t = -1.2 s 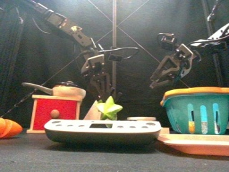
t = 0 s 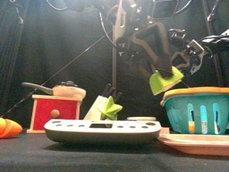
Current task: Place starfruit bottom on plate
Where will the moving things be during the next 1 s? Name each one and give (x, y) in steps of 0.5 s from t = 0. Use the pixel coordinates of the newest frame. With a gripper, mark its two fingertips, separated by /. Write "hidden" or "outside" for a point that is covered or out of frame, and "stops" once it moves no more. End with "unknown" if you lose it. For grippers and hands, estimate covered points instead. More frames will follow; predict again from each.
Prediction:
green starfruit bottom piece: (166, 80) (181, 101) (182, 112)
left gripper: (167, 78)/(155, 82) (184, 100)/(169, 102) (186, 112)/(170, 113)
right gripper: (161, 82)/(160, 74) (166, 80)/(165, 72) (166, 80)/(166, 72)

